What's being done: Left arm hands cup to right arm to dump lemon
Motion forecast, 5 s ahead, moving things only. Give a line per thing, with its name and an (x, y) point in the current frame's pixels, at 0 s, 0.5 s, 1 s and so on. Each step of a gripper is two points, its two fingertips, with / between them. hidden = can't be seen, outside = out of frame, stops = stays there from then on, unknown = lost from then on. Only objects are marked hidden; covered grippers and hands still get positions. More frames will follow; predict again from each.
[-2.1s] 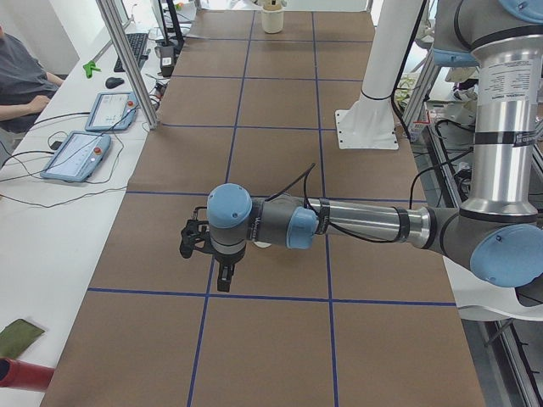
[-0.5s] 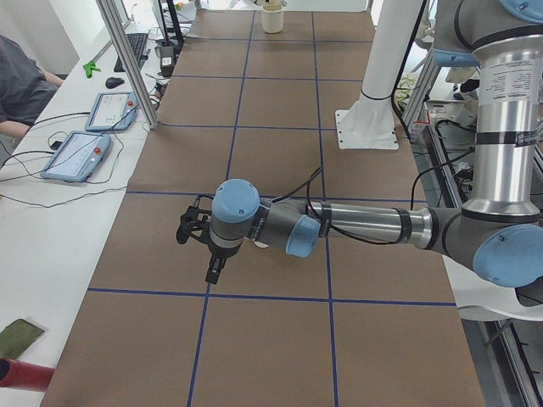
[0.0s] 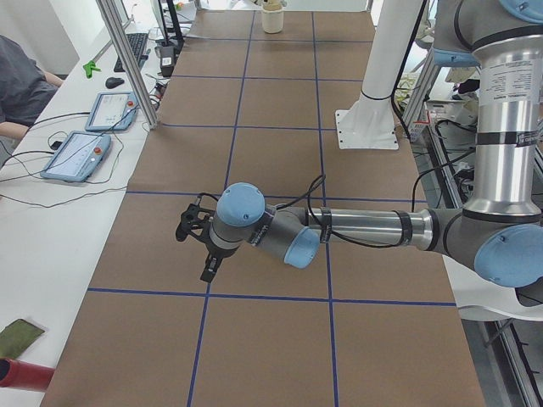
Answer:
robot's left gripper: (207, 273)/(220, 243) (197, 246)/(211, 220) (217, 243)/(224, 217) (231, 241)/(234, 215) (250, 244)/(251, 220) (265, 250)/(267, 228) (254, 243)/(256, 224) (253, 241)/(255, 225) (259, 238)/(261, 221) (263, 239)/(264, 228) (265, 237)/(266, 230)
robot's right gripper: (268, 4)/outside (262, 11)/(257, 6) (262, 27)/(259, 22) (264, 35)/(261, 29) (264, 36)/(261, 30) (264, 36)/(261, 30) (264, 37)/(261, 31) (264, 38)/(261, 32) stops

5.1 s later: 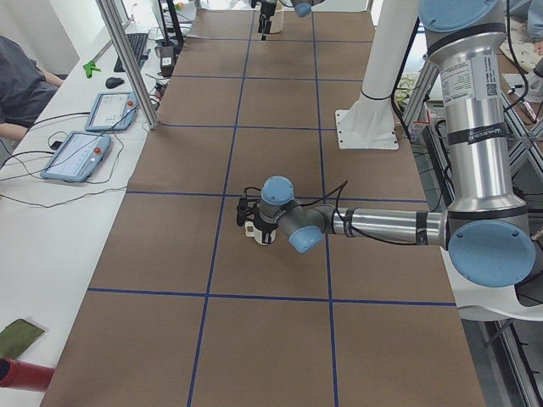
white cup with handle: (262, 232) (258, 212) (253, 192) (239, 160) (229, 132) (233, 116) (237, 101) (245, 92) (250, 85) (253, 84) (255, 82)
robot's left gripper: (265, 237)/(266, 230) (265, 228)/(265, 227) (257, 202)/(257, 201) (246, 166)/(246, 165) (237, 135)/(237, 134) (238, 113)/(238, 113) (249, 98)/(248, 97) (255, 89)/(255, 88) (261, 83)/(260, 82) (263, 81)/(262, 81) (265, 81)/(264, 81)
robot's right gripper: (265, 42)/(262, 35) (266, 42)/(262, 36) (264, 46)/(259, 40) (264, 63)/(254, 59) (265, 76)/(253, 71) (268, 83)/(254, 73) (268, 82)/(253, 69) (269, 82)/(254, 69) stops

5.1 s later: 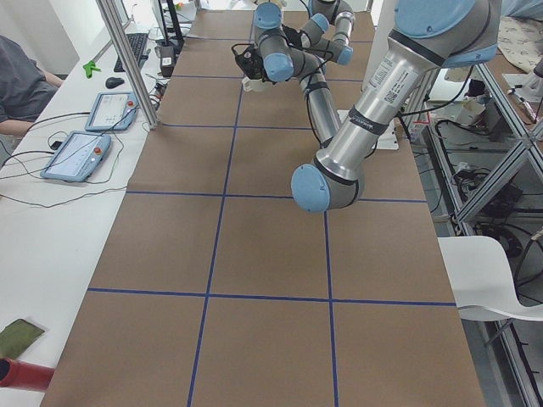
white cup with handle: (255, 82) (258, 82) (261, 81) (262, 80) (264, 79) (265, 79) (265, 78) (263, 75) (258, 66) (252, 58) (253, 44)
robot's left gripper: (265, 81)/(265, 81) (268, 80)/(268, 80) (272, 79)/(271, 79) (273, 79)/(273, 78) (274, 77)/(273, 77) (276, 77)/(275, 76) (281, 80)/(273, 69) (281, 81)/(269, 62) (275, 102)/(264, 83) (261, 145)/(255, 125) (245, 187)/(247, 166)
robot's right gripper: (274, 83)/(258, 70) (274, 84)/(259, 70) (274, 84)/(259, 70) (273, 84)/(259, 70) (274, 84)/(259, 70) (273, 84)/(260, 71) (273, 84)/(260, 72) (274, 84)/(261, 72) (271, 81)/(259, 69) (261, 73)/(253, 64) (254, 53)/(248, 43)

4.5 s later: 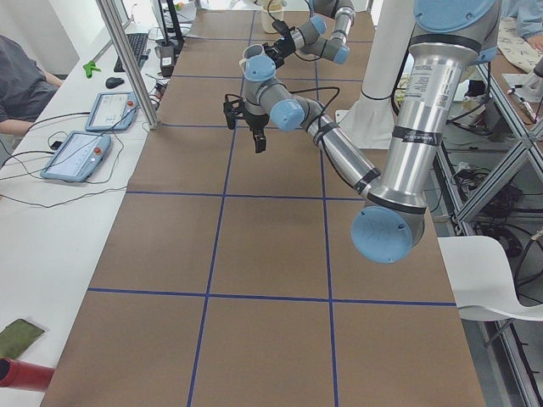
white cup with handle: (252, 58) (253, 43) (255, 29) (256, 18) (256, 10) (256, 2) hidden hidden hidden hidden hidden
robot's left gripper: (261, 147)/(255, 127) (244, 189)/(247, 168) (218, 241)/(230, 218) (211, 278)/(226, 252) (211, 281)/(225, 254) (210, 279)/(224, 252) (209, 277)/(224, 251) (206, 273)/(220, 246) (209, 268)/(221, 241) (210, 266)/(223, 238) (209, 264)/(222, 237)
robot's right gripper: (261, 73)/(253, 64) (254, 52)/(248, 42) (258, 38)/(252, 29) (264, 29)/(259, 20) (270, 22)/(265, 16) (266, 11)/(263, 7) (258, 3)/(255, 0) outside/(263, 0) outside/(270, 1) outside/(274, 3) outside/(276, 3)

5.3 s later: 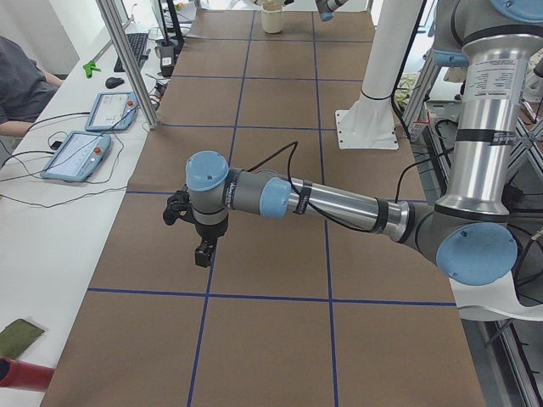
robot's right gripper: outside/(278, 3) outside/(279, 0) outside outside outside outside outside outside outside outside outside

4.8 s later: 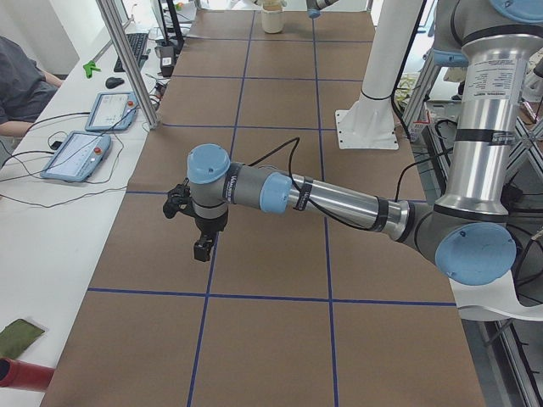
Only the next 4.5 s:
white cup with handle: hidden hidden hidden hidden hidden (248, 2) (240, 7) (232, 12) (229, 27) (231, 50)
robot's left gripper: (207, 258)/(220, 231) (207, 260)/(220, 233) (208, 262)/(221, 235) (209, 265)/(221, 238) (211, 268)/(223, 241) (212, 271)/(224, 243) (205, 263)/(218, 236) (193, 249)/(209, 224) (187, 224)/(203, 200) (198, 192)/(207, 167)
robot's right gripper: outside outside outside outside outside (256, 4)/(251, 2) (249, 2)/outside (241, 15)/(234, 12) (233, 32)/(226, 28) (236, 61)/(230, 54)

